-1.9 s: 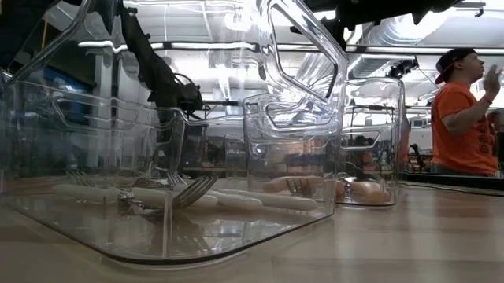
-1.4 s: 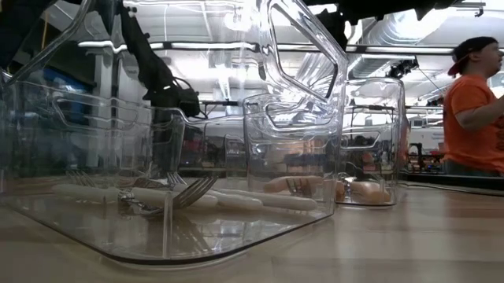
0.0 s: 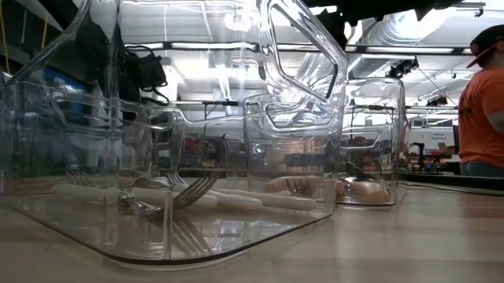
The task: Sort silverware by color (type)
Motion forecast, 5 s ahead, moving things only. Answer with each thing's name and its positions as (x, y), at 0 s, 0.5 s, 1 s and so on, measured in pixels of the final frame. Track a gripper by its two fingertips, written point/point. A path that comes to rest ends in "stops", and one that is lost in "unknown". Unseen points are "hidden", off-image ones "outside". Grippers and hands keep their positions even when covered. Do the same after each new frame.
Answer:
black fork: (150, 175) (150, 175) (150, 174) (150, 167) (162, 131) (180, 52) hidden hidden hidden hidden (210, 8)
robot's left gripper: (146, 145)/(155, 144) (144, 154)/(156, 152) (138, 166)/(149, 166) (145, 164)/(146, 164) (161, 138)/(161, 138) (199, 24)/(199, 24) outside outside outside outside outside
robot's right gripper: (290, 10)/(291, 24) (291, 10)/(291, 24) (291, 10)/(291, 24) (291, 10)/(291, 24) (291, 10)/(291, 24) (289, 8)/(290, 21) (288, 0)/(289, 14) outside/(289, 12) outside/(288, 9) outside outside

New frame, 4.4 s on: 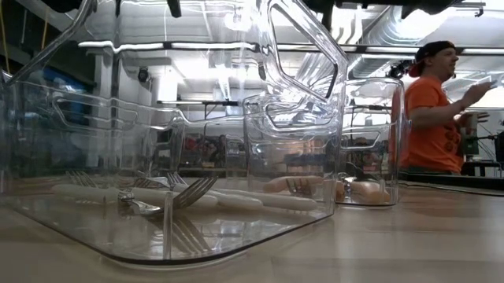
black fork: hidden (203, 6) (239, 17) (243, 19) (243, 28) (243, 28) (243, 28) (269, 24) (314, 44) stops
robot's left gripper: outside outside (250, 5)/(250, 5) (248, 4)/(248, 4) (258, 15)/(258, 15) (257, 13)/(257, 13) (255, 14)/(258, 12) (214, 3)/outside outside outside outside
robot's right gripper: outside outside outside/(265, 2) outside/(270, 12) (265, 1)/(269, 14) (267, 8)/(268, 9) (267, 8)/(267, 8) (282, 19)/(282, 19) (317, 26)/(317, 26) (316, 25)/(316, 25) (315, 33)/(315, 33)

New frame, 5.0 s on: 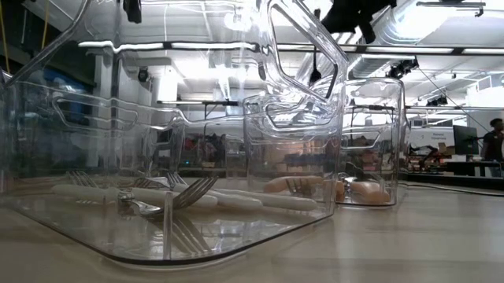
black fork: (316, 46) (302, 97) (292, 141) (290, 158) (291, 165) (293, 172) stops
robot's right gripper: (315, 33)/(315, 33) (286, 80)/(286, 80) (281, 137)/(281, 137) (280, 147)/(280, 147) (279, 147)/(282, 147) (280, 123)/(286, 128) (297, 64)/(301, 72) (311, 12)/(312, 26) (319, 42)/(324, 53) (407, 110)/(420, 112) (408, 162)/(423, 165)

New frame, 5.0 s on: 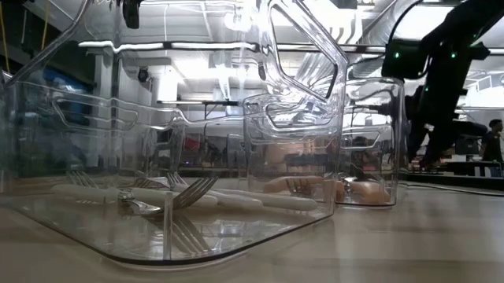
robot's right gripper: (408, 162)/(423, 165) (414, 182)/(428, 183) (413, 185)/(428, 184) (433, 184)/(450, 181) (406, 155)/(419, 155) (387, 136)/(397, 140) (391, 159)/(401, 162) (403, 183)/(410, 184) (406, 187)/(413, 186) (414, 187)/(415, 187) (419, 180)/(419, 180)

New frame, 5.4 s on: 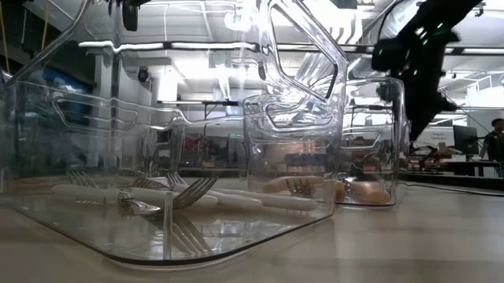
thin black utensil: (416, 141) (358, 60) hidden (301, 2) hidden hidden hidden (298, 16) (295, 82) (299, 143) (299, 164)
robot's right gripper: (411, 143)/(412, 143) (361, 67)/(361, 67) outside outside outside outside outside (300, 10)/(300, 10) (296, 80)/(296, 80) (298, 146)/(298, 146) (299, 162)/(299, 162)

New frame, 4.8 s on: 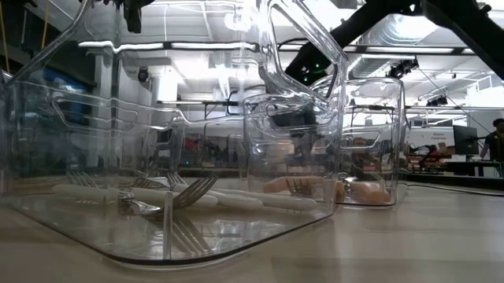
robot's right gripper: (299, 161)/(299, 161) (296, 161)/(297, 162) (294, 144)/(300, 146) (317, 85)/(323, 91) (356, 64)/(362, 76) outside outside outside outside outside outside

